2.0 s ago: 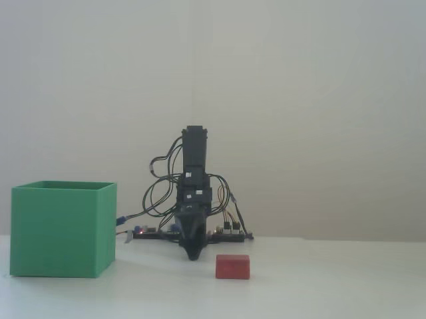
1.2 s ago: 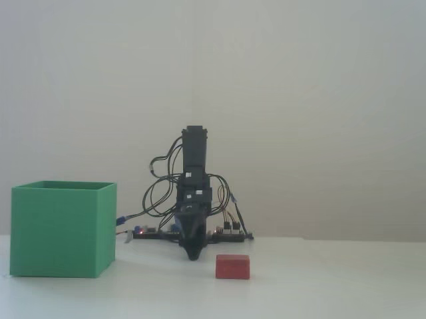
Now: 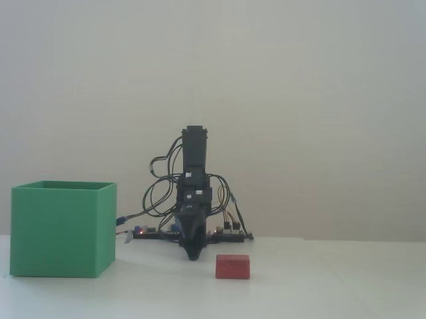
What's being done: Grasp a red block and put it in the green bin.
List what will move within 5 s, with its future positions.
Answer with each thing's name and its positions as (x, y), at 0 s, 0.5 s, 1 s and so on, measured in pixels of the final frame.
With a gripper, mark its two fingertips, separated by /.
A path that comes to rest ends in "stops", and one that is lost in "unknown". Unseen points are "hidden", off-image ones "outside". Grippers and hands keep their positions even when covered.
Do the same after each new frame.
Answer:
black robot gripper: (193, 258)/(194, 258) (197, 258)/(198, 258) (193, 209)/(193, 216) (211, 195)/(206, 210) (200, 202)/(198, 216) (183, 207)/(186, 219) (173, 219)/(182, 218) (209, 231)/(208, 227) (231, 245)/(225, 239) (237, 248)/(231, 241) (241, 249)/(235, 242)

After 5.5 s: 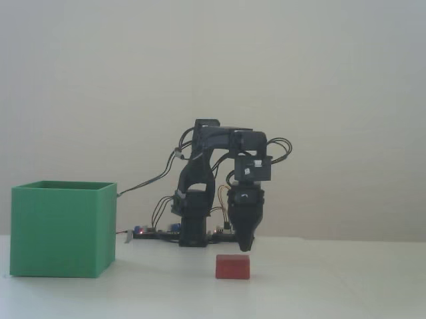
red block: (233, 266) (233, 266) (233, 266) (193, 209) (135, 150) (98, 154) (79, 149) (70, 155) (65, 159) hidden hidden
black robot gripper: (246, 250)/(238, 242) (246, 266)/(240, 258) (245, 274)/(240, 267) (202, 206)/(203, 209) (138, 140)/(153, 153) (97, 146)/(118, 157) (77, 141)/(98, 155) (67, 147)/(89, 160) (59, 141)/(82, 160) (84, 128)/(103, 153) (129, 117)/(141, 146)

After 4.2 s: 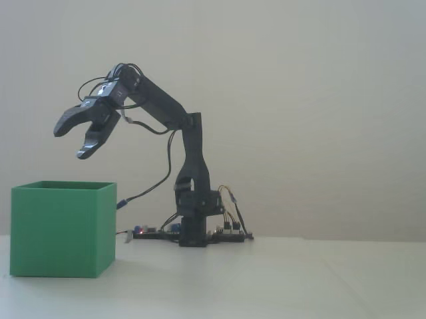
black robot gripper: (57, 134)/(80, 157) (102, 124)/(118, 150) (140, 121)/(151, 149) (154, 149)/(164, 170) (168, 177)/(177, 191) (169, 206)/(180, 220) (173, 230)/(182, 244) (176, 245)/(184, 256) (181, 255)/(184, 256) (186, 258)/(186, 258) (186, 258)/(186, 258)

